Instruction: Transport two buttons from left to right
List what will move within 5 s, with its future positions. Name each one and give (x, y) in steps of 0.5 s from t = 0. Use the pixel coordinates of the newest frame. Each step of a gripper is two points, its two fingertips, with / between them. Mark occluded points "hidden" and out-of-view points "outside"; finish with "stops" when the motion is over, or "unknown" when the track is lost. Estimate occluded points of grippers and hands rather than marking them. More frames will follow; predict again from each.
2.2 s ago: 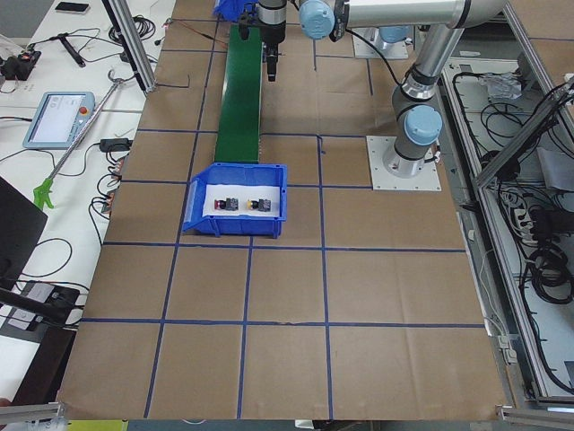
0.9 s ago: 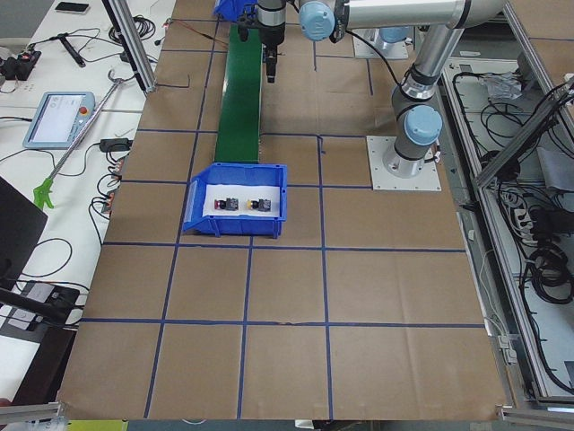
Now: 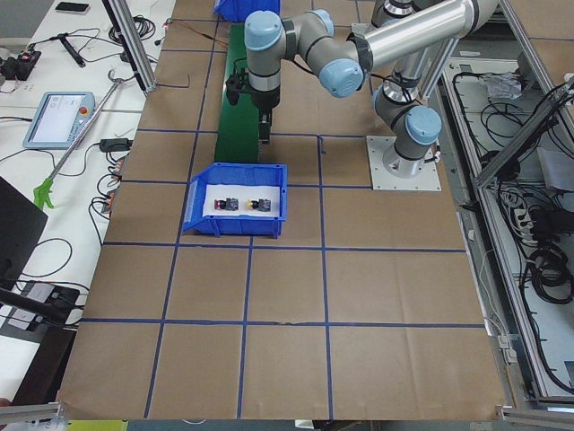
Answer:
yellow-capped push button: (259, 205) (259, 205) (259, 205) (259, 205) (259, 205) (259, 205) (259, 205) (257, 204) (252, 200) (243, 178) (238, 155)
robot's left gripper: (266, 145)/(268, 122) (262, 179)/(264, 155) (251, 196)/(253, 173) (256, 207)/(258, 184) (258, 211)/(259, 189) (262, 214)/(263, 192) (262, 214)/(263, 194) (263, 212)/(263, 203) (256, 208)/(256, 198) (250, 187)/(250, 176) (236, 160)/(237, 150)

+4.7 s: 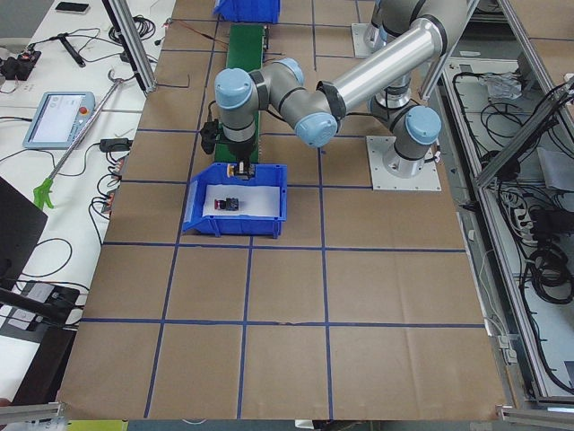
yellow-capped push button: (240, 171) (236, 147) (232, 123) (232, 129) (233, 133) (233, 135) (234, 130) (234, 125) (235, 121) (235, 116) hidden
robot's left gripper: (246, 178)/(246, 168) (232, 147)/(234, 137) (236, 129)/(237, 121) (238, 135)/(239, 127) (237, 141)/(237, 134) (236, 140)/(237, 127) (233, 125)/(235, 107) (234, 112)/(237, 93) (229, 142)/(233, 121) (224, 176)/(228, 153) (218, 194)/(222, 171)

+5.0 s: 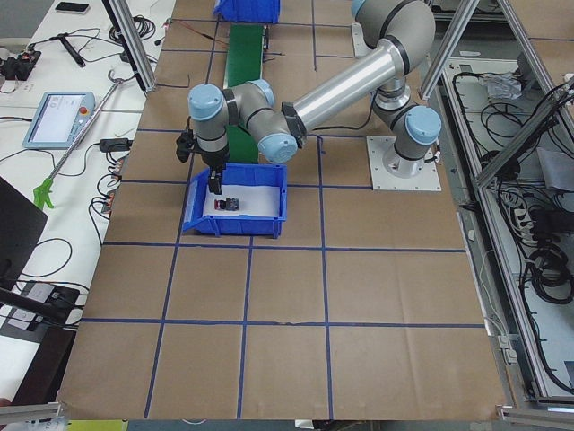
red-capped push button: (226, 205) (226, 205) (226, 205) (226, 205) (225, 204) (226, 194) (228, 178) (230, 163) (233, 147) (236, 132) (236, 131)
robot's left gripper: (219, 193)/(223, 170) (217, 205)/(221, 183) (224, 211)/(227, 189) (226, 213)/(229, 193) (222, 208)/(224, 199) (221, 204)/(222, 196) (223, 188)/(224, 180) (224, 162)/(225, 154) (228, 127)/(228, 120) (234, 128)/(234, 122) (234, 136)/(234, 129)

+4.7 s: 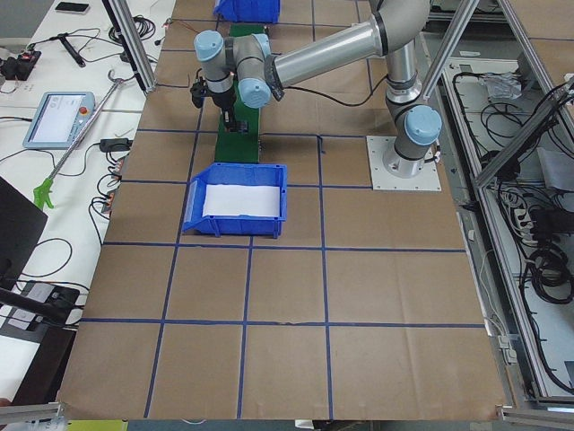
red-capped push button: (237, 127) (236, 134) (234, 141) (234, 142) (234, 138) (235, 133) (235, 129) (236, 125) (237, 120) (237, 116) (237, 112)
robot's left gripper: (234, 131)/(234, 124) (232, 139)/(233, 132) (231, 147)/(231, 140) (230, 146)/(230, 133) (233, 129)/(234, 110) (257, 86)/(257, 68) (267, 78)/(269, 60) stops
robot's right gripper: outside outside (275, 5)/outside (266, 16)/(268, 5) (259, 25)/(260, 14) (250, 34)/(252, 24) (245, 42)/(248, 32) (245, 50)/(248, 40) (243, 54)/(245, 43) (243, 48)/(243, 43) (239, 10)/(239, 4)

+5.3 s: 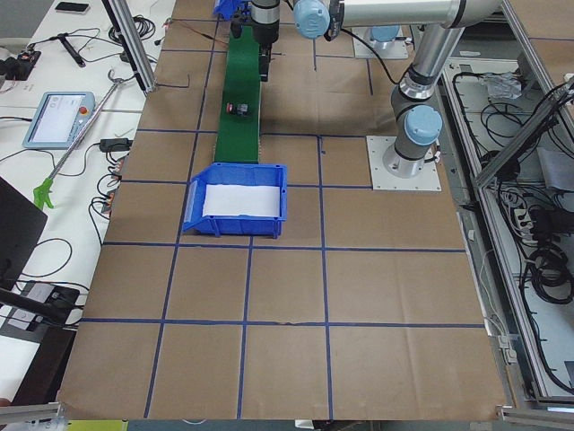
red-capped push button: (237, 110) (237, 105) (238, 101) (238, 97) (238, 93) (239, 89) (239, 86) (239, 82) (240, 78) (240, 74) (240, 71)
robot's right gripper: outside outside outside outside (264, 3)/outside (262, 3)/outside outside outside outside outside outside

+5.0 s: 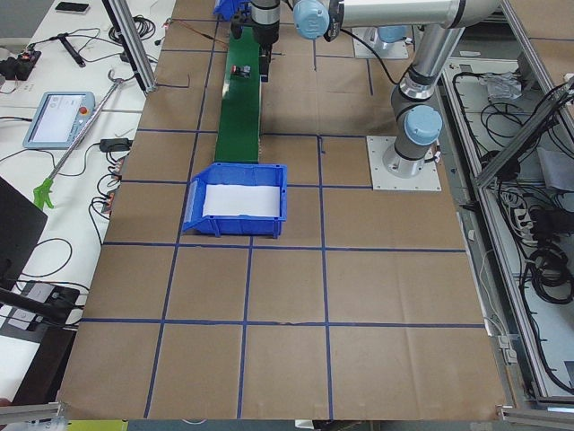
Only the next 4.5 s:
red-capped push button: (240, 71) (241, 67) (241, 64) (241, 60) (241, 57) (242, 53) (242, 50) (242, 48) hidden hidden
robot's right gripper: outside outside outside (256, 3)/outside (248, 14)/(248, 2) (244, 27)/(246, 17) (241, 39)/(243, 29) (243, 47)/(245, 37) (244, 48)/(245, 39) (242, 28)/(243, 22)

